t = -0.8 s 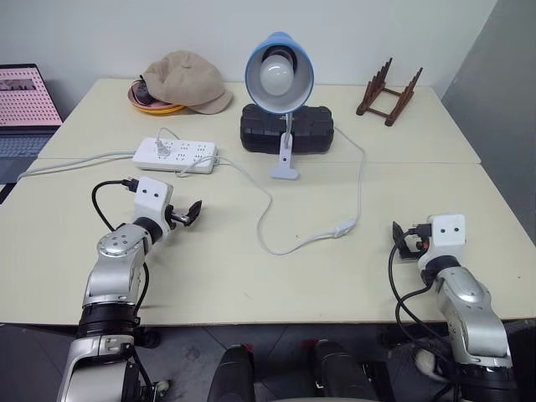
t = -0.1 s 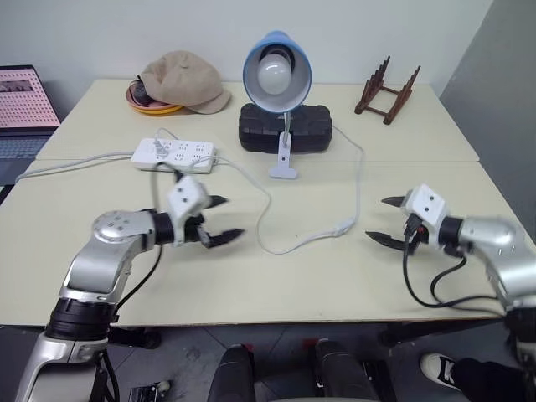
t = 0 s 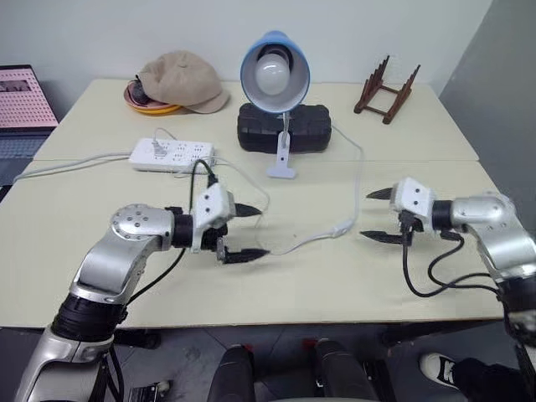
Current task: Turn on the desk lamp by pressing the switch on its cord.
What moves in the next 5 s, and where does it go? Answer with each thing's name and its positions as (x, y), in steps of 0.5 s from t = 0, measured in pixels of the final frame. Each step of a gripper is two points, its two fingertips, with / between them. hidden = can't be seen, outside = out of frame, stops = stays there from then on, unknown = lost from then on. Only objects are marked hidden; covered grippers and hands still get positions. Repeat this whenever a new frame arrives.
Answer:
white inline cord switch: (342, 228) (340, 227) (337, 224) (334, 221) (322, 217) (315, 221) (311, 222) (308, 222) stops
left gripper: (263, 213)/(271, 251) (277, 217)/(285, 257) (278, 218)/(288, 256) (278, 218)/(291, 255) (292, 203)/(298, 245) (308, 209)/(307, 247) (312, 203)/(310, 241) (311, 213)/(310, 231) (311, 218)/(310, 227) (306, 213)/(304, 236) (304, 211)/(302, 238)
right gripper: (366, 197)/(359, 232) (347, 209)/(356, 242) (344, 211)/(349, 237) (342, 214)/(342, 231) (331, 214)/(328, 226) (322, 217)/(321, 229) (318, 218)/(317, 229) (315, 218)/(314, 229) stops

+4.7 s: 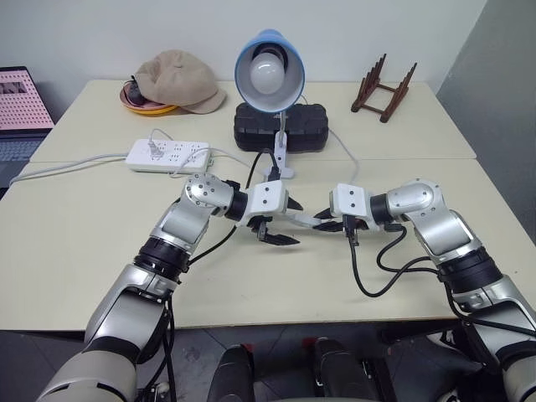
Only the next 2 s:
left gripper: (303, 209)/(301, 242) (305, 212)/(303, 235) (307, 215)/(306, 227) (308, 215)/(306, 233) (304, 214)/(301, 240)

